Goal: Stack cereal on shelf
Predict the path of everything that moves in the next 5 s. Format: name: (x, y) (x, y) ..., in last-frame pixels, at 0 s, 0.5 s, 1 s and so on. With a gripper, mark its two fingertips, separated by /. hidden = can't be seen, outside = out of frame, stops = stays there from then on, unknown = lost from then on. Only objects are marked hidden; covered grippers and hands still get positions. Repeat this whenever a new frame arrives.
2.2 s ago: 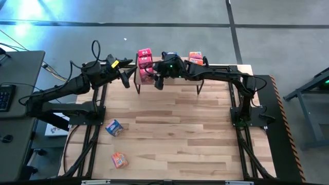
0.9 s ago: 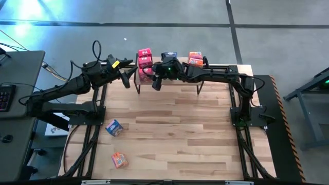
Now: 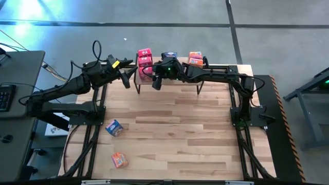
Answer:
robot's right gripper: (148, 75)/(150, 67) (147, 74)/(150, 67) (147, 74)/(150, 67) (147, 74)/(151, 65) (148, 72)/(152, 63) (151, 80)/(154, 70) (150, 88)/(153, 78) (149, 89)/(152, 80) (150, 86)/(153, 77) (152, 86)/(155, 77) (159, 87)/(162, 78)

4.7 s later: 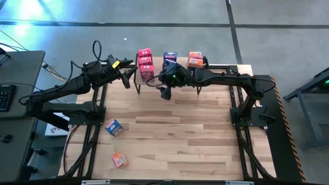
robot's left gripper: (133, 61)/(138, 67) (133, 61)/(138, 67) (133, 61)/(138, 67) (133, 61)/(138, 67) (133, 61)/(138, 67) (133, 61)/(138, 67) (133, 61)/(138, 67) (133, 61)/(138, 67) (133, 60)/(137, 66) (134, 62)/(138, 69) (130, 75)/(133, 81)
robot's right gripper: (156, 87)/(159, 78) (163, 87)/(165, 77) (185, 87)/(187, 77) (201, 92)/(203, 82) (204, 99)/(205, 90) (205, 102)/(206, 93) stops

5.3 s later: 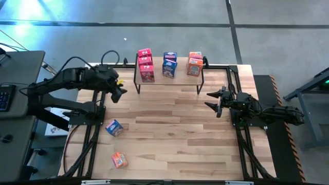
blue cereal box: (115, 128) (115, 128) (115, 128) (115, 128) hidden hidden hidden hidden hidden hidden (145, 101)
robot's left gripper: (124, 85)/(127, 90) (117, 96)/(122, 101) (112, 111)/(117, 116) (109, 118)/(115, 124) (109, 120)/(116, 128) (110, 121)/(117, 130) (110, 122)/(117, 130) (112, 123)/(116, 129) (116, 124)/(119, 129) (129, 111)/(131, 117) (141, 96)/(141, 101)

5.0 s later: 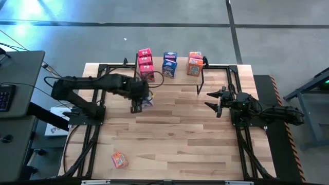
blue cereal box: (145, 101) (148, 103) (150, 105) (152, 106) stops
robot's left gripper: (141, 96)/(141, 101) (145, 98)/(145, 103) (148, 100)/(147, 105) (151, 101)/(150, 106) (151, 103)/(151, 108) (152, 102)/(151, 109) (151, 100)/(150, 108) (149, 92)/(149, 101) (145, 86)/(145, 95) (137, 81)/(139, 90) (130, 78)/(132, 86)

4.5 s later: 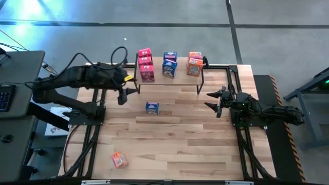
robot's left gripper: (137, 81)/(139, 90) (130, 78)/(132, 86) (127, 77)/(129, 85) stops
robot's right gripper: (204, 103)/(206, 95) (205, 100)/(206, 92) (211, 96)/(212, 86) (201, 91)/(202, 81) (181, 96)/(182, 85) (163, 104)/(163, 93) (155, 107)/(156, 98) (155, 109)/(156, 100) (155, 111)/(156, 102) (154, 110)/(155, 104) (153, 110)/(154, 105)

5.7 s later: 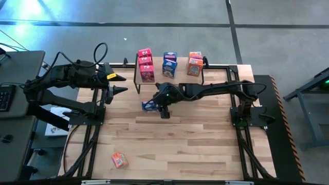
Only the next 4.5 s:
blue cereal box: (149, 106) (157, 93) (164, 84) (168, 88) (174, 87) (181, 84) (180, 83) (174, 80) (170, 78) (170, 77)
robot's right gripper: (152, 108)/(152, 102) (160, 93)/(160, 87) (167, 83)/(167, 77) (172, 87)/(171, 82) (175, 88)/(174, 83) (186, 86)/(186, 80) (184, 86)/(184, 81) (176, 80)/(177, 74) (173, 77)/(173, 72) (173, 77)/(173, 72)

